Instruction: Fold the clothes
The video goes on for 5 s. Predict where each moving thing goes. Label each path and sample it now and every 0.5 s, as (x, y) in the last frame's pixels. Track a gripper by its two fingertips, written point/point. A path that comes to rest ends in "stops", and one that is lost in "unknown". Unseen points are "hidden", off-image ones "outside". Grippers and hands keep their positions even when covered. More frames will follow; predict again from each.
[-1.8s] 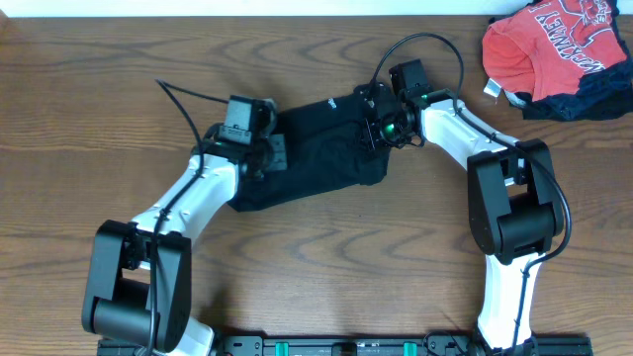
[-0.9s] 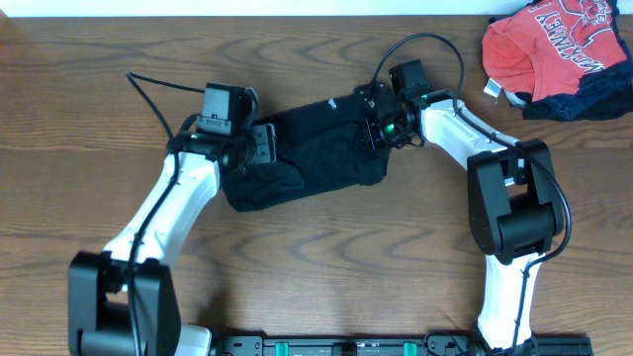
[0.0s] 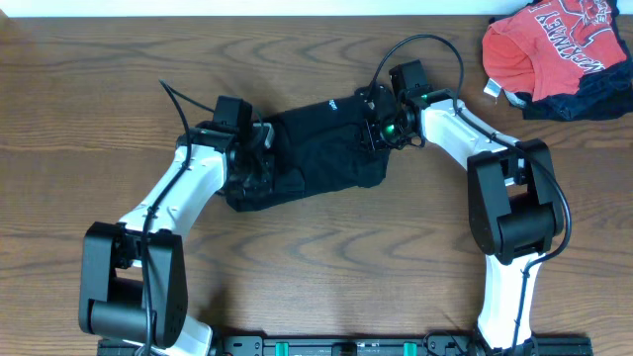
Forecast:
black garment with white logo: (305, 151) (305, 151) (305, 151) (305, 151) (310, 151) (347, 148) (346, 146) (319, 153) (312, 152) stops
robot's left gripper: (268, 181)/(269, 181) (253, 190)/(292, 193) (229, 132)/(277, 137) (204, 134)/(253, 134) (198, 136)/(247, 135) (182, 137)/(232, 134) (159, 132)/(210, 126) (130, 141)/(180, 128) stops
robot's right gripper: (361, 143)/(361, 143) (350, 145)/(366, 142) (368, 141)/(401, 135) (368, 143)/(397, 137) (375, 139)/(375, 139) (427, 137)/(427, 137) (400, 125)/(400, 125) (325, 143)/(326, 143) (297, 166)/(323, 146) (313, 169)/(331, 155) (311, 183)/(311, 183)

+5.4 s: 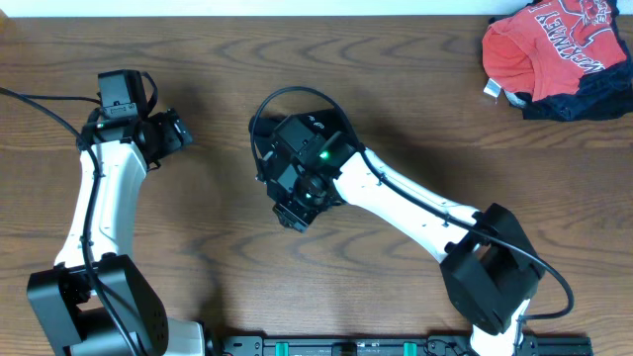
black garment with white logo: (307, 156) (308, 158) (308, 158) (305, 161) (302, 164) (302, 164) (310, 160) (321, 156) (327, 158) (332, 157) (335, 157)
robot's left gripper: (128, 149)/(173, 129) (127, 149)/(172, 128) (108, 163)/(151, 137) (109, 163)/(152, 137) (111, 164)/(154, 138) (125, 175)/(166, 150) stops
robot's right gripper: (285, 224)/(303, 202) (298, 177)/(318, 152) (304, 168)/(306, 165) (270, 229)/(282, 207) (311, 167)/(340, 141) (325, 190)/(350, 167) (334, 191)/(364, 169) (384, 150)/(421, 135) (348, 151)/(382, 125) (314, 187)/(338, 157) (305, 194)/(327, 159)

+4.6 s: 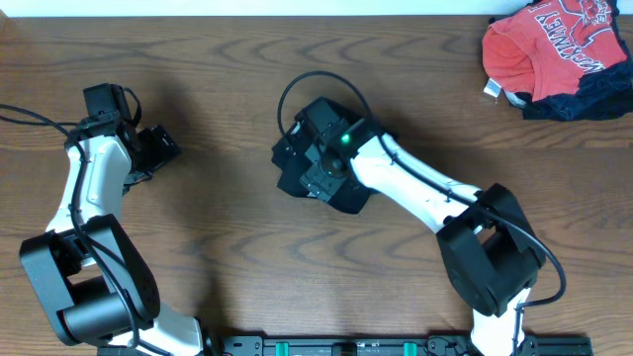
black garment with white logo: (332, 156) (336, 157) (338, 153) (353, 143) (368, 132) (383, 122) (383, 122) (379, 105) (384, 112) (395, 116) (415, 72)
robot's left gripper: (125, 173)/(165, 147) (125, 173)/(165, 147) (125, 172)/(165, 147) (130, 178)/(169, 153) (137, 185)/(175, 162) stops
robot's right gripper: (314, 186)/(338, 157) (308, 196)/(331, 161) (338, 175)/(373, 152) (381, 136)/(421, 126) (404, 117)/(451, 119) (386, 141)/(423, 164) (386, 150)/(415, 169) (392, 125)/(407, 133) (398, 130)/(398, 130) (416, 113)/(416, 113) (426, 53)/(426, 53)

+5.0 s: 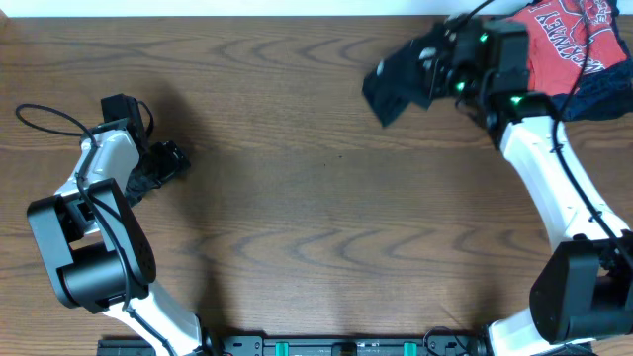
black garment with white logo: (415, 72) (495, 25) (535, 4) (551, 11) (564, 30) (564, 32) (564, 33) (561, 38) (564, 41) stops
robot's right gripper: (426, 53)/(426, 53) outside outside outside (570, 50)/(600, 59) (592, 41)/(629, 45) outside (547, 26)/(594, 29) (584, 4)/outside outside/(619, 3) (503, 43)/(550, 56)

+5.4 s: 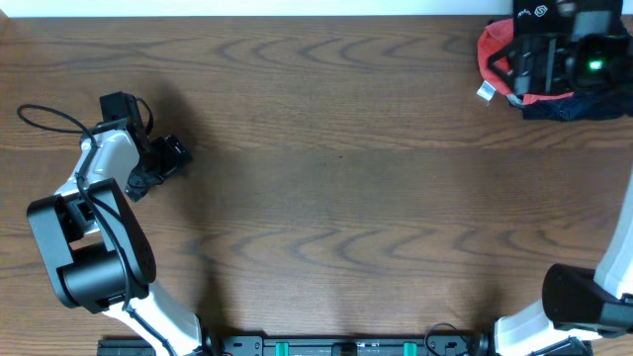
robot's left gripper: (142, 181)/(179, 157) (143, 181)/(180, 157) (143, 181)/(180, 157) (143, 181)/(180, 157) (143, 181)/(180, 157) (143, 181)/(180, 157) (142, 180)/(179, 156) (122, 111)/(175, 96) (134, 126)/(198, 128) (160, 180)/(217, 183) (166, 191)/(221, 194)
robot's right gripper: (481, 65)/(533, 55) (464, 101)/(526, 80) (445, 202)/(495, 193) (447, 206)/(499, 195) stops

